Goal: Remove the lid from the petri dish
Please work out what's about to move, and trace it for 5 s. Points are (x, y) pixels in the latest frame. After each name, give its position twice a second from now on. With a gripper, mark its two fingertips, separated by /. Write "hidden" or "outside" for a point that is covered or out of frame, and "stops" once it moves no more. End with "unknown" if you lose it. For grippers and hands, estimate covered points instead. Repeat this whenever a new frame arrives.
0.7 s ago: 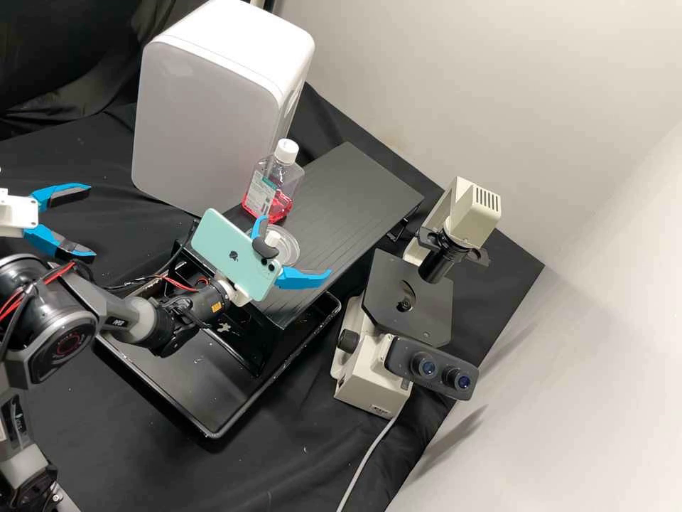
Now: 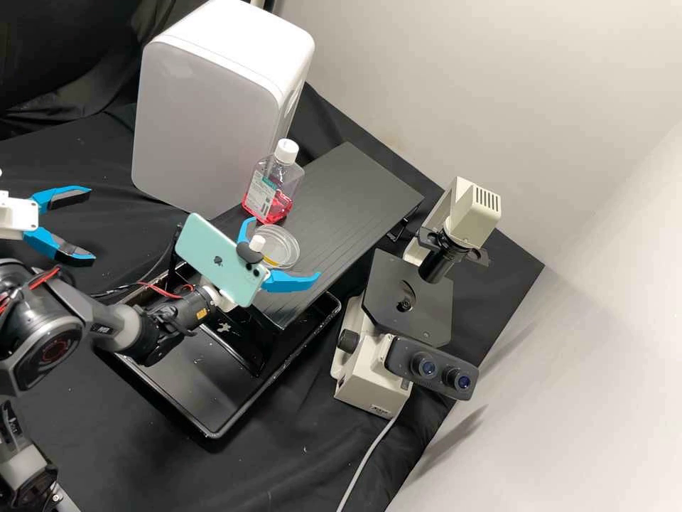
robot's right gripper: (316, 278)/(253, 221) (298, 292)/(237, 234) (304, 290)/(251, 220) (313, 275)/(255, 216) (304, 263)/(267, 226) (303, 265)/(267, 227) (303, 265)/(267, 227) (289, 254)/(249, 216) (269, 230)/(226, 196) (242, 235)/(197, 206) (237, 242)/(192, 214)

